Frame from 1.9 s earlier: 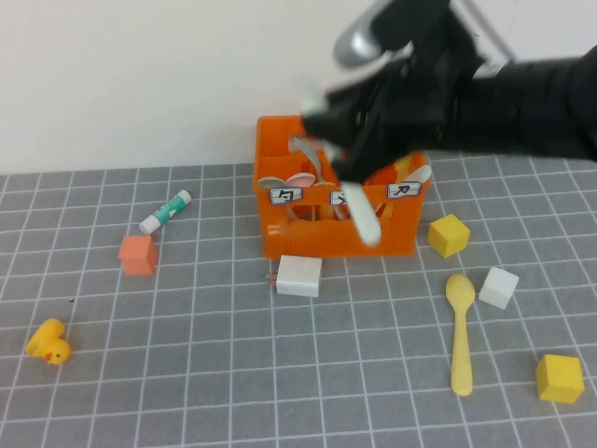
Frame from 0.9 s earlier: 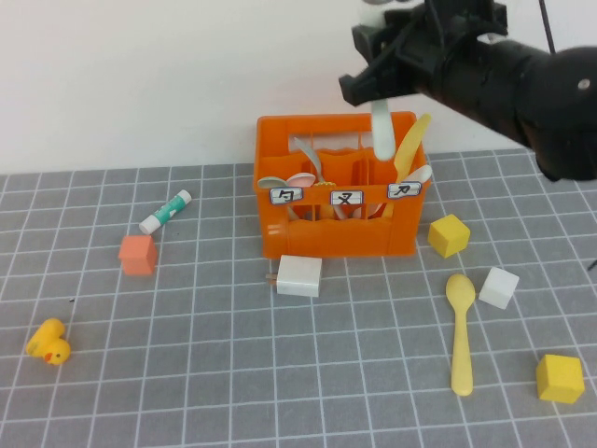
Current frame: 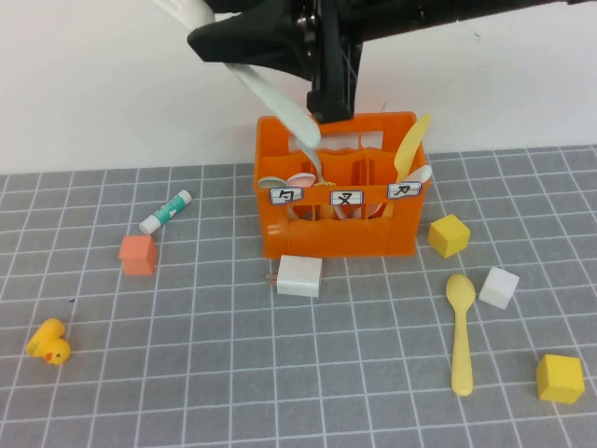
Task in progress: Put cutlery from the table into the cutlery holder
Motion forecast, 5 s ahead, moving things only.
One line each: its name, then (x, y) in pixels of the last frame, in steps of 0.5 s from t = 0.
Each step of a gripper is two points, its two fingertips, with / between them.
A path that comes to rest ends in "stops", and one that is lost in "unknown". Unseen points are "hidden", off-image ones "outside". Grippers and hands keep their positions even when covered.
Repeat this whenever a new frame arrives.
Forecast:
white plastic fork: (239, 65) hidden hidden hidden (336, 49) (442, 15) (389, 31) (345, 57) (338, 116) (341, 166) (344, 192)
robot's right gripper: (209, 35)/outside outside outside outside (327, 83)/(328, 48) outside outside (332, 11)/outside (323, 91)/(344, 78) (319, 102)/(352, 84) (322, 34)/(349, 16)

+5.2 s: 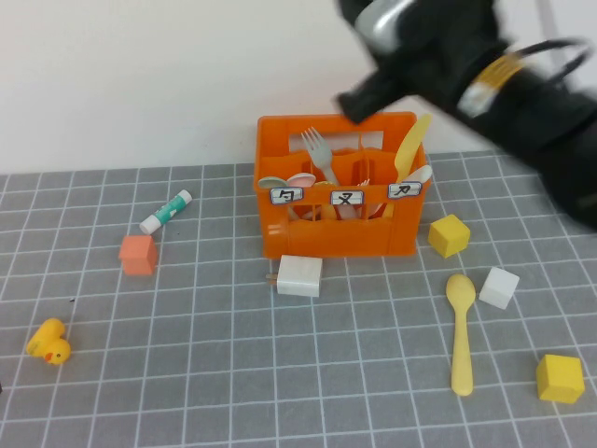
yellow plastic spoon: (461, 333) (461, 333) (461, 333) (461, 333) (460, 333) (458, 330) (458, 329) (458, 328) (460, 328) (461, 329) (474, 316)
robot's left gripper: outside outside (55, 418)/(55, 418) (58, 417)/(58, 417) (57, 416)/(57, 416) (55, 414)/(55, 414) (55, 408)/(55, 408) stops
robot's right gripper: (358, 7)/(362, 4) (474, 232)/(475, 232) (459, 315)/(490, 298) (444, 335)/(474, 322) (434, 317)/(464, 306) (422, 308)/(446, 291) (436, 302)/(436, 301) (424, 312)/(443, 298) (403, 300)/(432, 280) (409, 298)/(429, 284) (417, 281)/(438, 266)

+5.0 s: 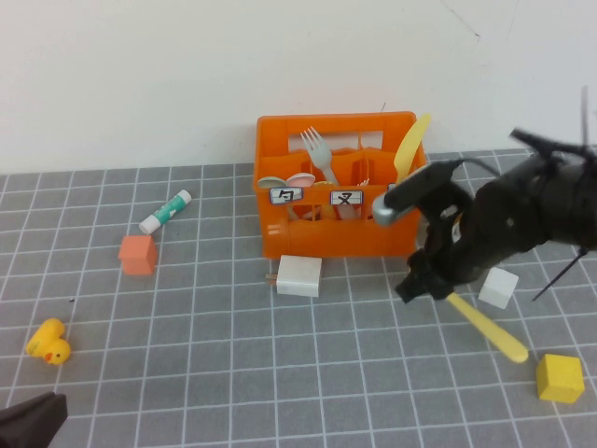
yellow plastic spoon: (474, 316) (475, 222) (406, 90) (302, 80) (265, 117) (266, 155) (274, 173) (277, 179) stops
robot's left gripper: (56, 407)/(56, 407) (55, 406)/(55, 406) (54, 406)/(54, 406) (53, 405)/(53, 405) (53, 405)/(53, 405) (52, 404)/(52, 404) (52, 404)/(52, 404) (58, 383)/(58, 383) (63, 371)/(63, 371) (66, 379)/(66, 379) (67, 376)/(67, 376)
robot's right gripper: (417, 281)/(438, 266) (420, 194)/(444, 175) (366, 7)/outside (268, 40)/(295, 22) (232, 72)/(256, 55) (232, 109)/(256, 92) (228, 90)/(262, 66) outside (544, 36)/(545, 36) outside outside

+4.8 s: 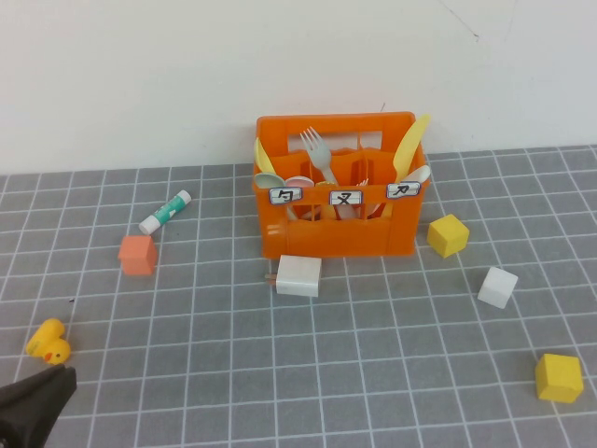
robot's left gripper: (67, 376)/(67, 376) (65, 375)/(65, 375) (64, 381)/(65, 381) outside outside stops

